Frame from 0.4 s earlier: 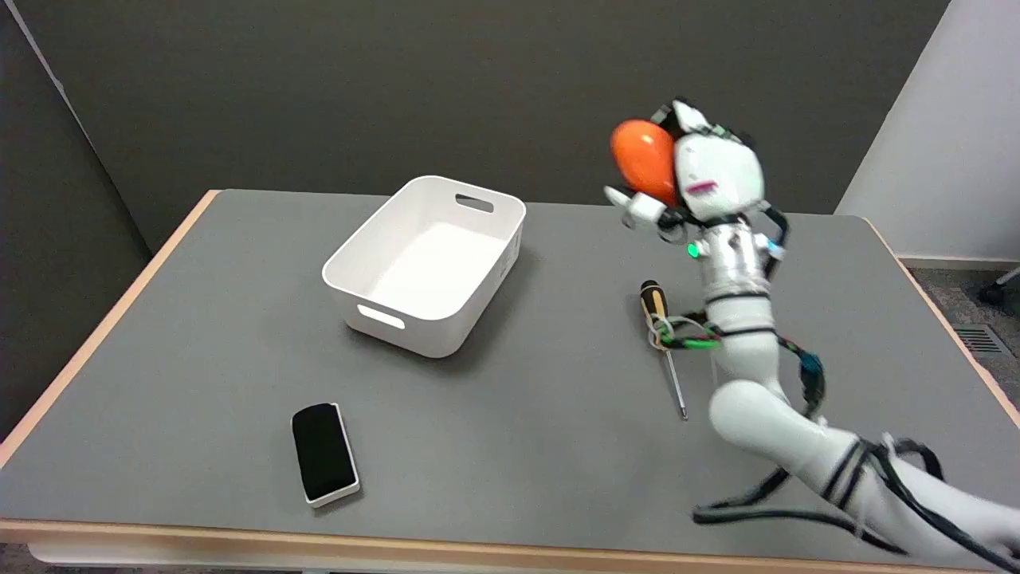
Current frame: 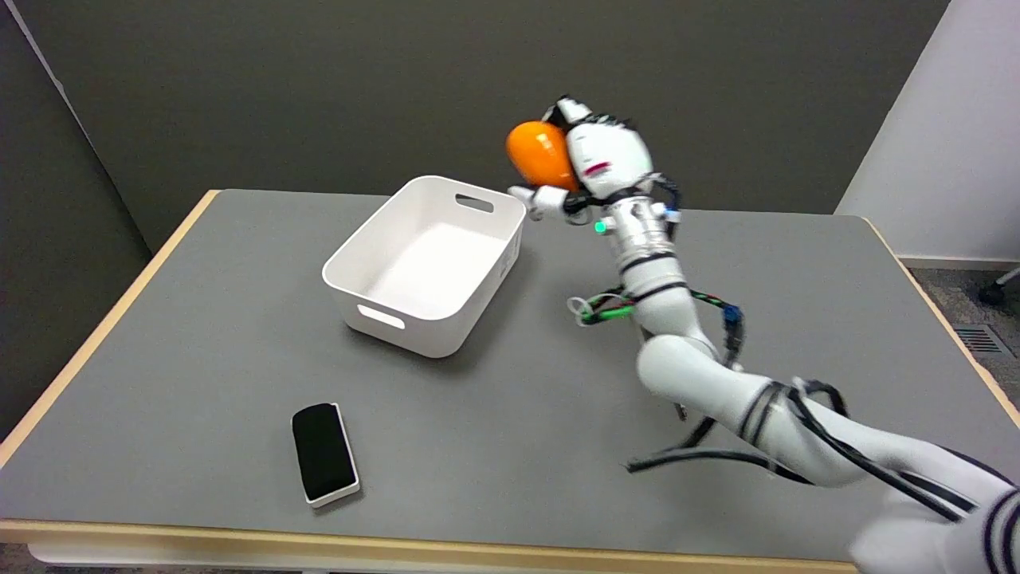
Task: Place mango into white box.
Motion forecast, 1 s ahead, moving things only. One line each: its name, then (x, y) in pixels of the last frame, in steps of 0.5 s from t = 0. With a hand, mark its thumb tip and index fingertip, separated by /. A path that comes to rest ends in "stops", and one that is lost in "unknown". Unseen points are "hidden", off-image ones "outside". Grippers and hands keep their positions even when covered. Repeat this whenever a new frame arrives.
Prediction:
orange mango: (543, 156) (456, 201) (406, 281)
white five-fingered robot hand: (512, 191)/(545, 121) (429, 234)/(454, 175) (390, 206)/(426, 143)

